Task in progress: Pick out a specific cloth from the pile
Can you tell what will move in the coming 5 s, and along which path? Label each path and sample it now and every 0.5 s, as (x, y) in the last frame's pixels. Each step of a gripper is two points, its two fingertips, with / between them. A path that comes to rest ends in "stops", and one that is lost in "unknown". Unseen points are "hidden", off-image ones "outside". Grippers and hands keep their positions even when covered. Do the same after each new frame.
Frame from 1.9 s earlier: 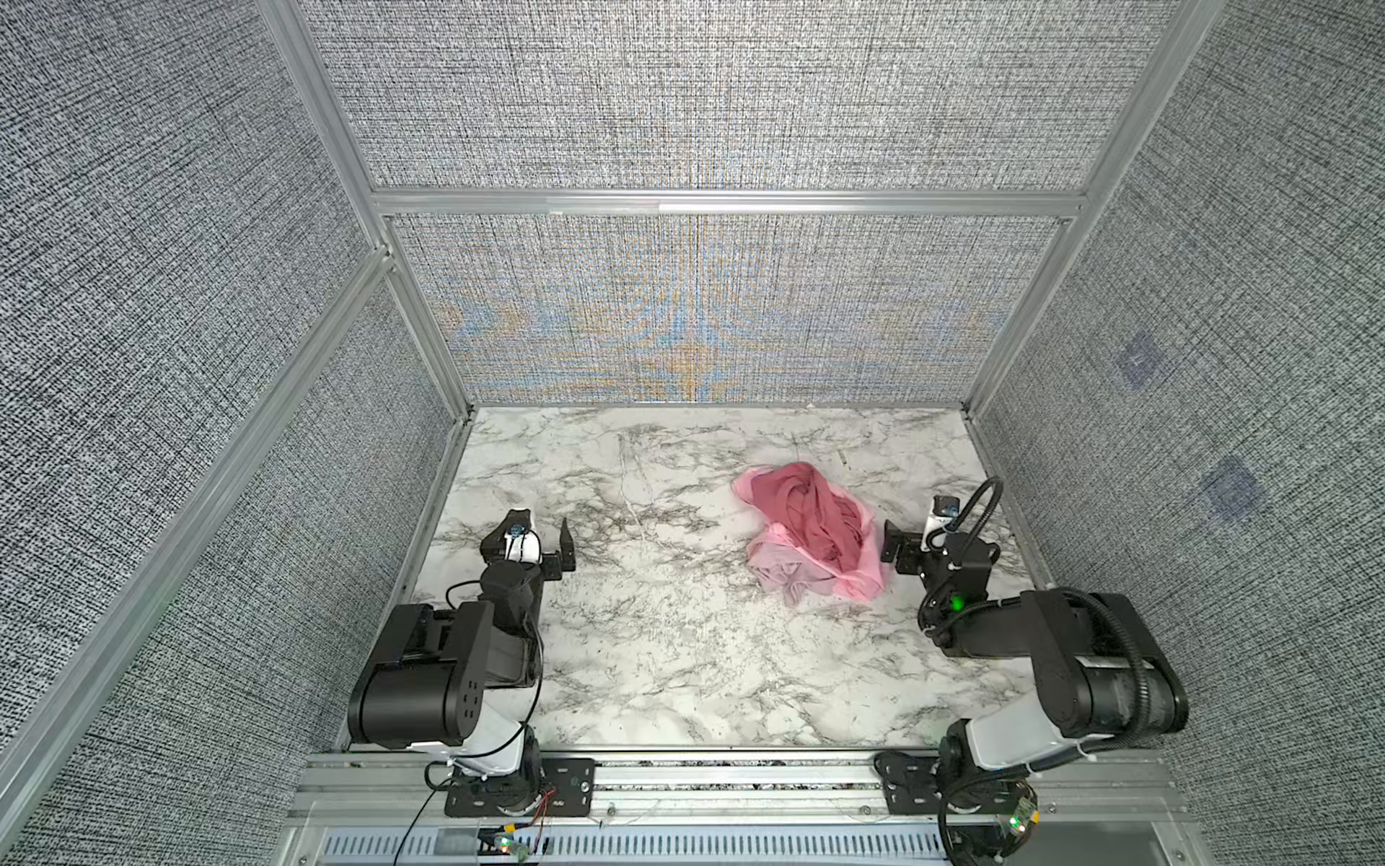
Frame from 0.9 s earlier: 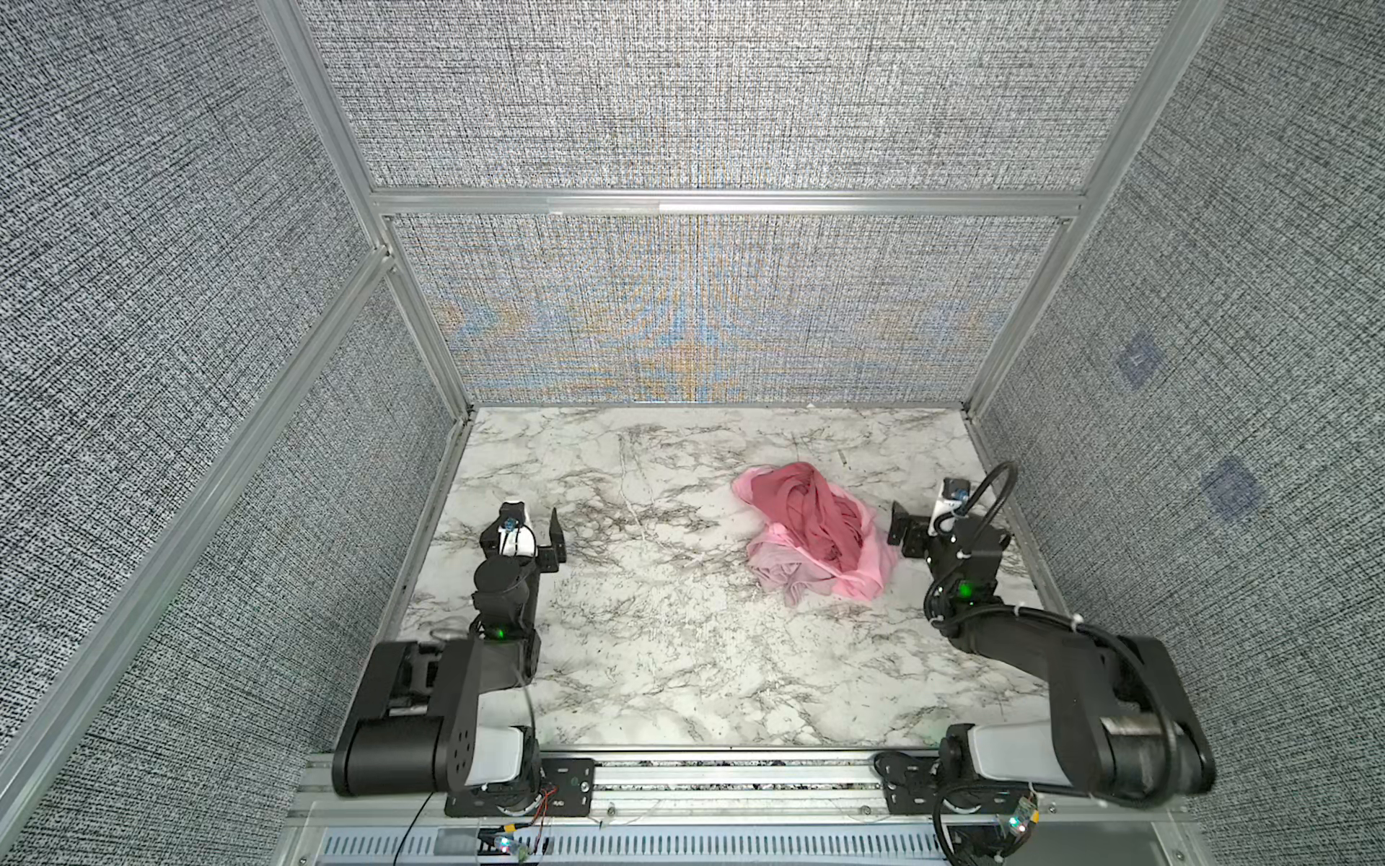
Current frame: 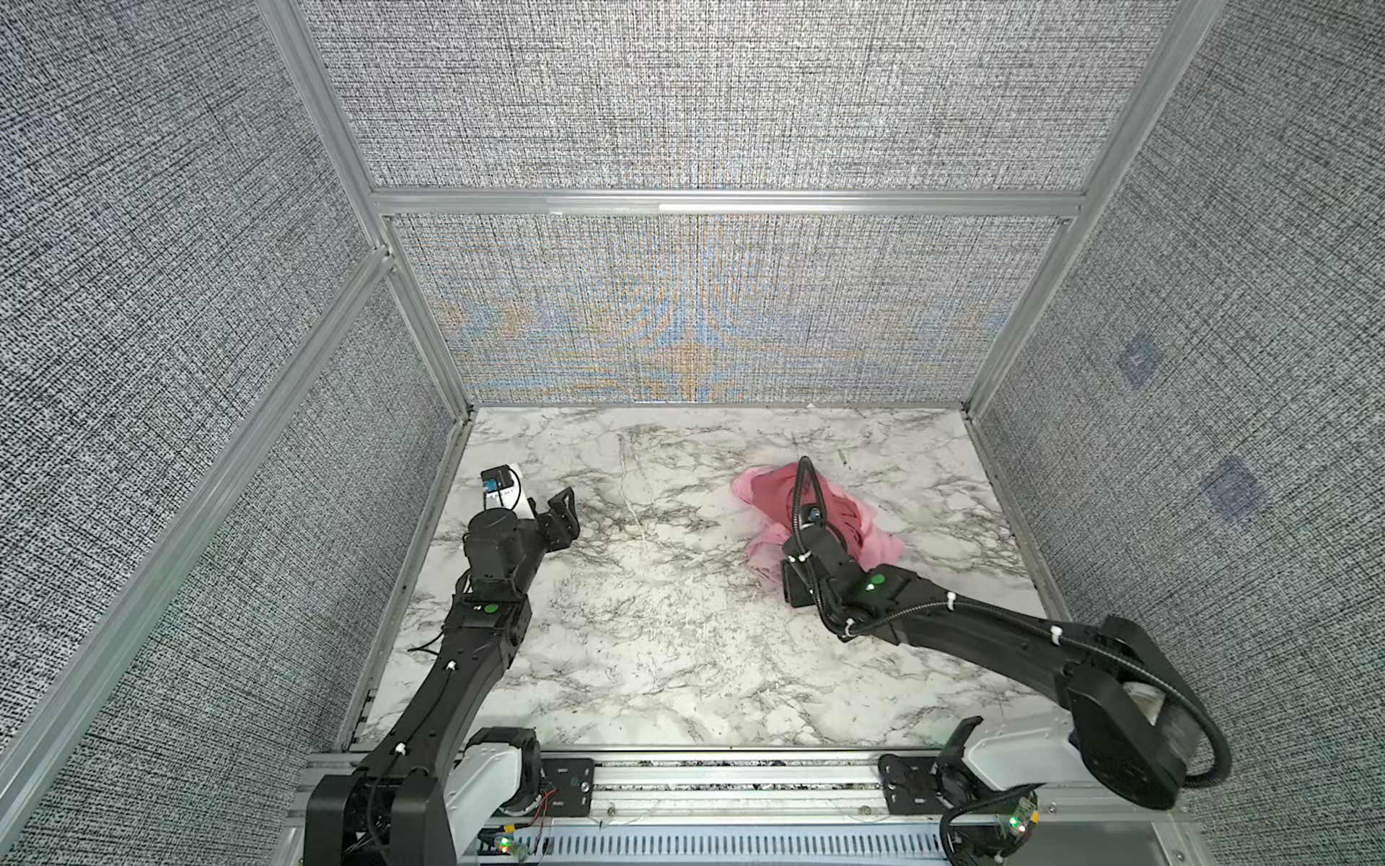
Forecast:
pale pink cloth: (792, 563) (792, 563) (793, 554) (808, 538) (854, 519) (872, 471) (841, 420) (736, 423) (647, 466) (609, 511) (580, 552)
dark rose cloth: (811, 511) (811, 511) (813, 504) (818, 491) (824, 485) (824, 490) (828, 506) stops
robot's left gripper: (534, 500)/(570, 491) (538, 508)/(573, 497) (532, 509)/(567, 498) (528, 509)/(564, 498) (524, 504)/(562, 494) (524, 503)/(562, 492) (522, 486)/(560, 476) (492, 467)/(536, 454) (469, 473)/(519, 459) stops
robot's right gripper: (788, 568)/(822, 563) (798, 575)/(826, 572) (801, 551)/(803, 550) (858, 483)/(859, 483) (897, 435)/(898, 435) (935, 346)/(936, 346) (891, 269)/(892, 269) (758, 274)/(759, 274) (651, 325)/(651, 325) (548, 431)/(549, 431) (527, 493)/(548, 480)

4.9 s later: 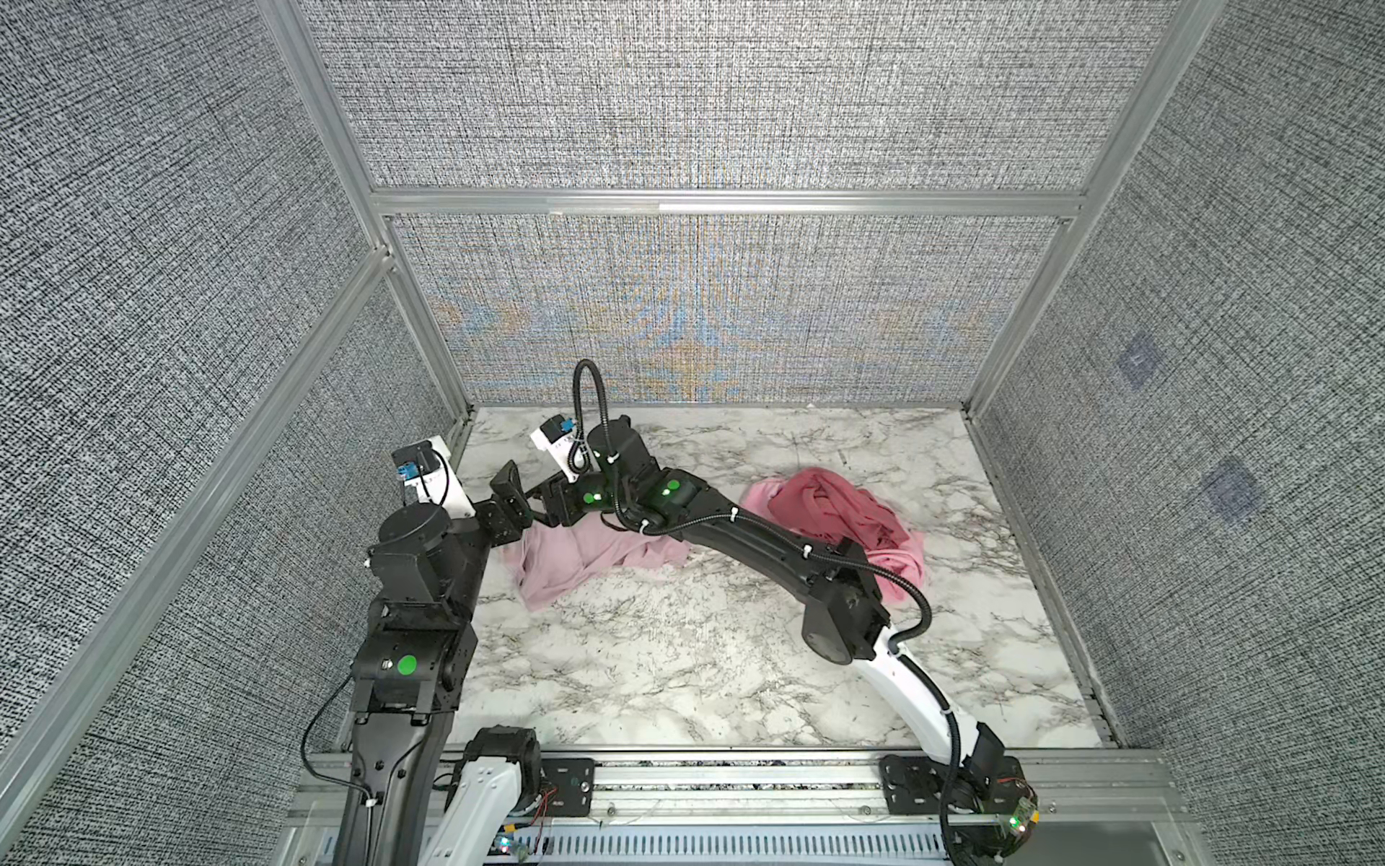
pale pink cloth: (580, 552) (580, 552) (580, 552) (580, 552) (580, 552) (582, 550) (602, 539) (624, 525) (606, 529) (592, 541) (580, 550)
robot's left gripper: (460, 479)/(513, 464) (512, 481)/(554, 471) (618, 499)/(652, 498) (668, 504)/(696, 506) (672, 514)/(694, 516) (673, 519)/(675, 519) (684, 470)/(685, 471) (635, 471)/(637, 471) (555, 510)/(557, 510) (539, 545)/(541, 545) (526, 531)/(555, 518)
robot's right gripper: (515, 500)/(533, 488) (602, 478)/(625, 465) (753, 487)/(782, 480) (816, 493)/(846, 491) (832, 490)/(860, 492) (834, 489)/(862, 491) (838, 492)/(867, 496) (811, 472)/(838, 475) stops

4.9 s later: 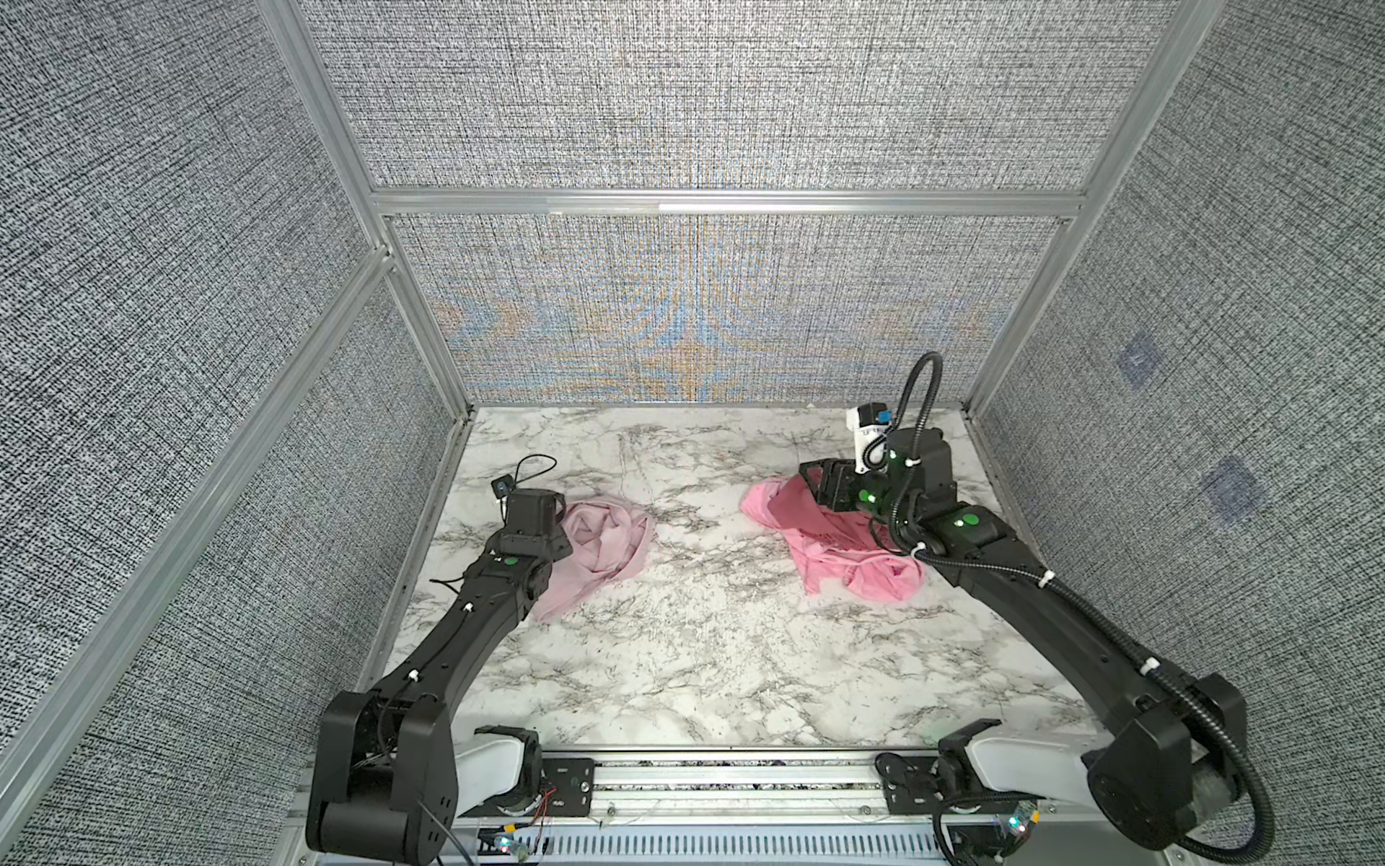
robot's left gripper: (522, 541)/(551, 528) (594, 505)/(621, 501) (635, 513)/(659, 512) (645, 521)/(659, 520) (646, 498)/(648, 498) (588, 493)/(590, 492) (531, 543)/(533, 542) (539, 560)/(541, 560) (545, 555)/(563, 547) (543, 513)/(565, 505) (591, 536)/(611, 532)

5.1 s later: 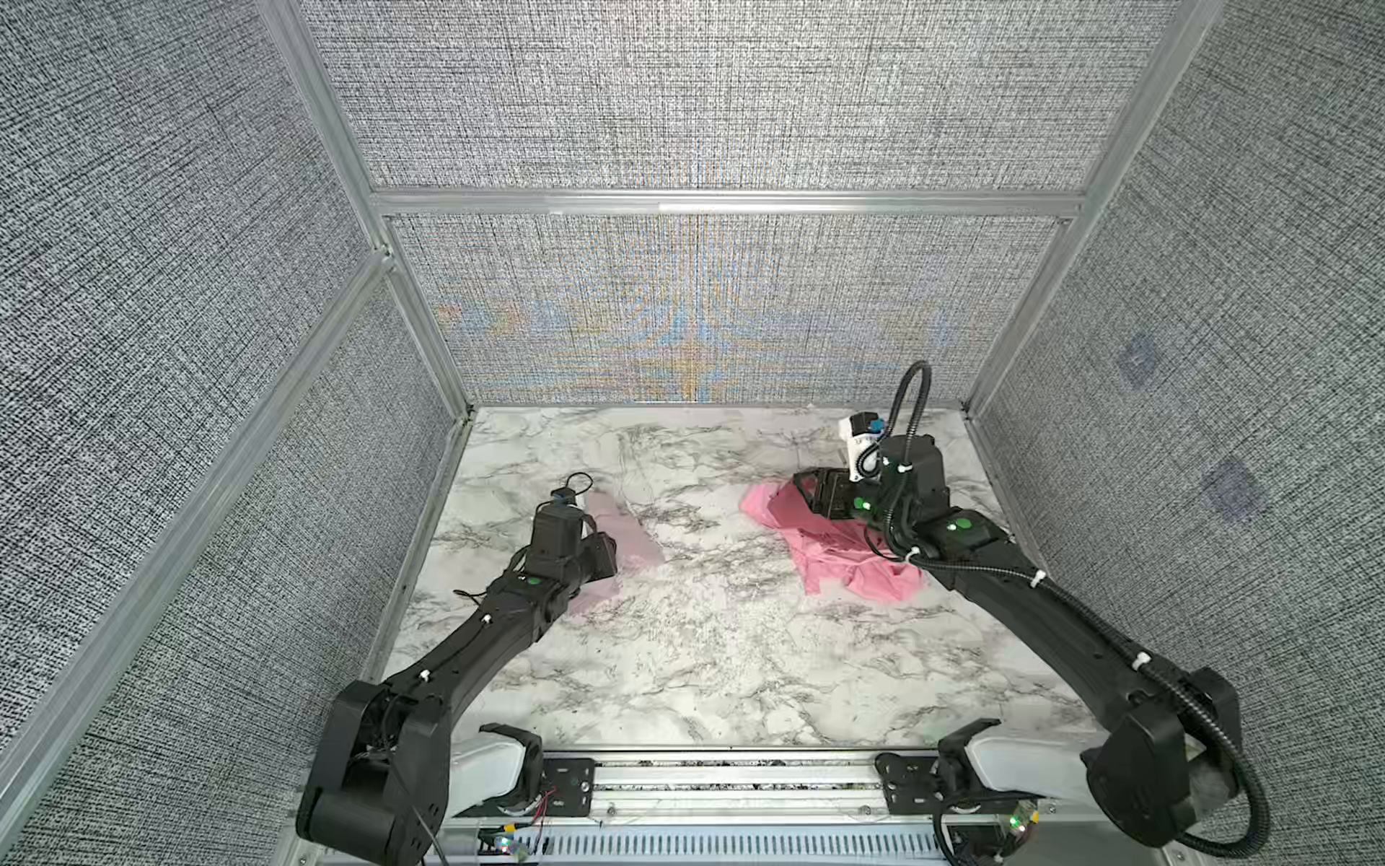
pale pink cloth: (593, 548) (592, 542) (565, 515) (539, 489) stops
robot's left gripper: (595, 548)/(614, 544) (589, 560)/(607, 552) (556, 523)/(572, 515) (534, 495)/(550, 487) (546, 472)/(567, 468) (512, 518)/(540, 511) (485, 540)/(524, 528) (502, 529)/(539, 522) (511, 523)/(549, 520) (511, 524)/(555, 521) (506, 524)/(562, 521)
robot's right gripper: (795, 477)/(822, 477) (790, 479)/(817, 479) (784, 467)/(812, 468) (780, 458)/(807, 459) (829, 453)/(861, 454) (899, 510)/(939, 517) (925, 536)/(965, 548) (917, 524)/(959, 534) (903, 520)/(945, 526) (893, 521)/(940, 525) (890, 521)/(943, 525)

